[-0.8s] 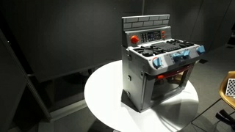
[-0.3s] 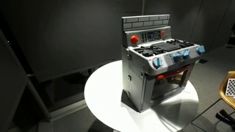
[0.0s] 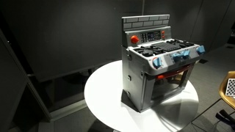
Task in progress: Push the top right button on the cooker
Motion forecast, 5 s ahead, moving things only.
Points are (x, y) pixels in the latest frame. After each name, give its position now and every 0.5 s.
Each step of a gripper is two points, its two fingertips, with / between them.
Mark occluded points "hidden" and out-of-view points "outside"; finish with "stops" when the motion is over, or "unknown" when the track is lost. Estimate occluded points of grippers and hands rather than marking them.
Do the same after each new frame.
black robot gripper: outside (218, 33)/(232, 32) (199, 27)/(213, 27) (183, 25)/(198, 25) (175, 27)/(189, 26) (169, 28)/(184, 27) (166, 30)/(180, 29) (163, 32)/(177, 31) (163, 33)/(176, 31) (163, 31)/(177, 30) (165, 28)/(180, 27)

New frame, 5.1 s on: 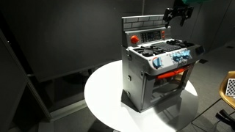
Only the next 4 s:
black robot gripper: (166, 27)/(181, 26) (169, 28)/(184, 26) (169, 30)/(184, 28) (167, 31)/(182, 29) (165, 32)/(179, 30) (164, 34)/(178, 32) (171, 32)/(184, 31) (184, 28)/(197, 27) (191, 26)/(205, 25)

